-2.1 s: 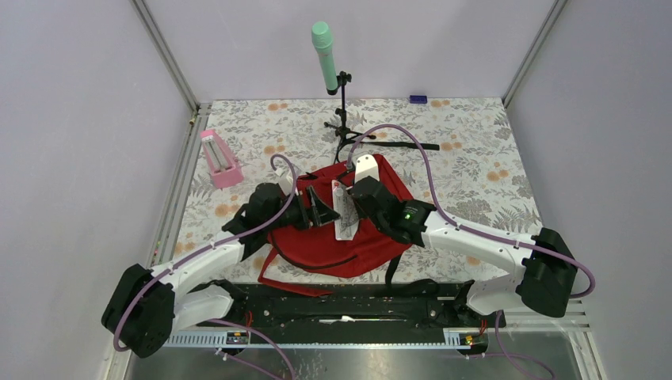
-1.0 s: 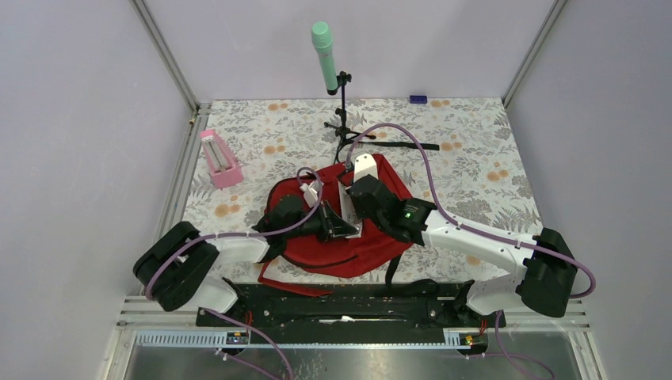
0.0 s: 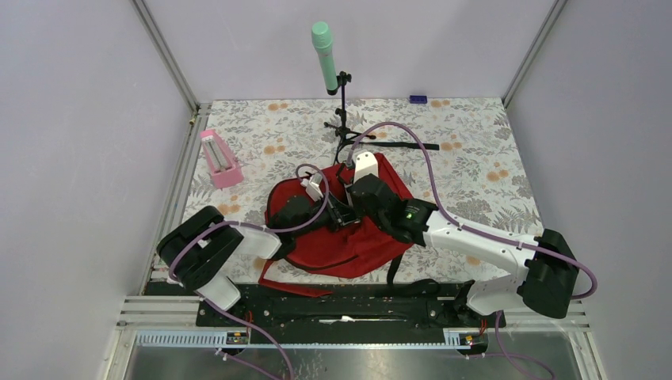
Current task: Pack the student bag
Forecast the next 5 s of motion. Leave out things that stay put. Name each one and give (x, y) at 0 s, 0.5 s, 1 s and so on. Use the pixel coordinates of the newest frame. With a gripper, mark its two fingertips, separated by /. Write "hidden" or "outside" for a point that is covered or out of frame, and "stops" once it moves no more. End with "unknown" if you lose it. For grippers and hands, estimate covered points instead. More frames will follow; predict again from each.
robot's left gripper: (364, 213)/(364, 213) (365, 214)/(370, 210) (353, 216)/(359, 214) (364, 211)/(365, 210) (361, 207)/(372, 206) (319, 203)/(342, 204) (291, 197)/(315, 197) (289, 199)/(312, 200) (288, 197)/(311, 199) (286, 192)/(309, 194) (291, 192)/(313, 192)
robot's right gripper: (356, 193)/(356, 193) (360, 192)/(360, 192) (363, 192)/(363, 192) (363, 193)/(363, 193) (361, 197)/(376, 191) (422, 186)/(454, 192) (487, 234)/(505, 259) (505, 268)/(507, 290) (504, 283)/(504, 297) (507, 279)/(508, 295) (497, 239)/(505, 260)

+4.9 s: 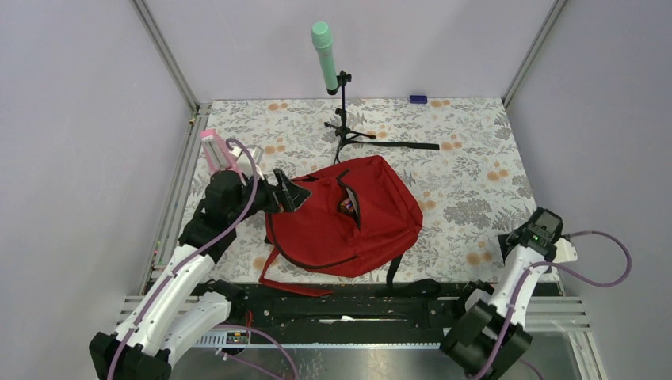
robot's left gripper: (288, 191)/(311, 192) (288, 189)/(311, 190) (303, 178)/(326, 174) (308, 178)/(330, 173) (310, 176)/(331, 170) (309, 179)/(331, 175) (309, 186)/(331, 181) (311, 186)/(332, 182) stops
robot's right gripper: (503, 248)/(509, 268) (443, 200)/(463, 212) (371, 198)/(394, 190) (364, 207)/(364, 207) (352, 209)/(371, 199) (356, 213)/(356, 213) (352, 234)/(364, 227) (353, 207)/(378, 198) (341, 180)/(359, 178) (334, 183)/(345, 181) (338, 183)/(338, 183)

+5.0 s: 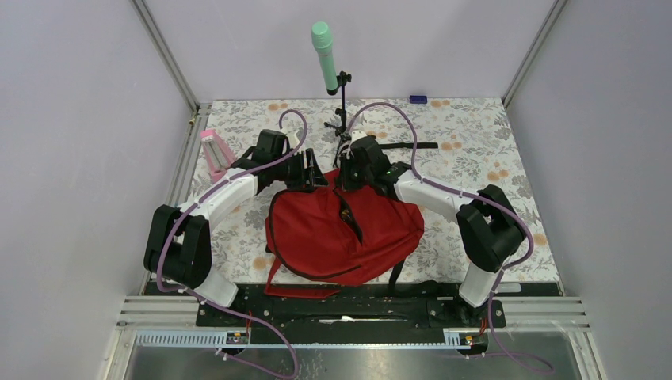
red backpack: (343, 228) (343, 228) (341, 229) (341, 229) (340, 228) (339, 226) (338, 227) (338, 228) (337, 227) (334, 225) (331, 222)
robot's left gripper: (316, 187)/(328, 184) (313, 188)/(329, 185) (319, 193)/(338, 190) (335, 197)/(335, 197) (337, 188)/(337, 188) (332, 182)/(332, 182) (334, 184)/(334, 184) (335, 185)/(335, 185) (335, 185)/(335, 185) (329, 183)/(329, 183) (326, 178)/(327, 178)
robot's right gripper: (337, 182)/(337, 182) (338, 184)/(338, 184) (335, 200)/(335, 200) (340, 198)/(340, 198) (353, 198)/(353, 198) (358, 210)/(360, 209) (342, 201)/(361, 185) (339, 204)/(352, 192) (342, 194)/(342, 194) (336, 216)/(336, 216) (347, 225)/(347, 225)

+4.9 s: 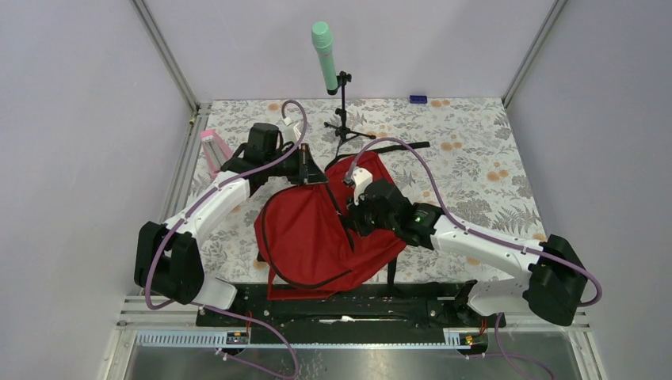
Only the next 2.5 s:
robot's left gripper: (327, 179)/(327, 179) (323, 176)/(323, 176) (314, 174)/(314, 174) (291, 161)/(314, 159) (272, 154)/(298, 150) (197, 147)/(234, 138)
robot's right gripper: (346, 223)/(346, 223) (353, 247)/(353, 247) (356, 257)/(356, 257) (348, 257)/(371, 240) (395, 194)/(423, 192) (451, 163)/(484, 167)

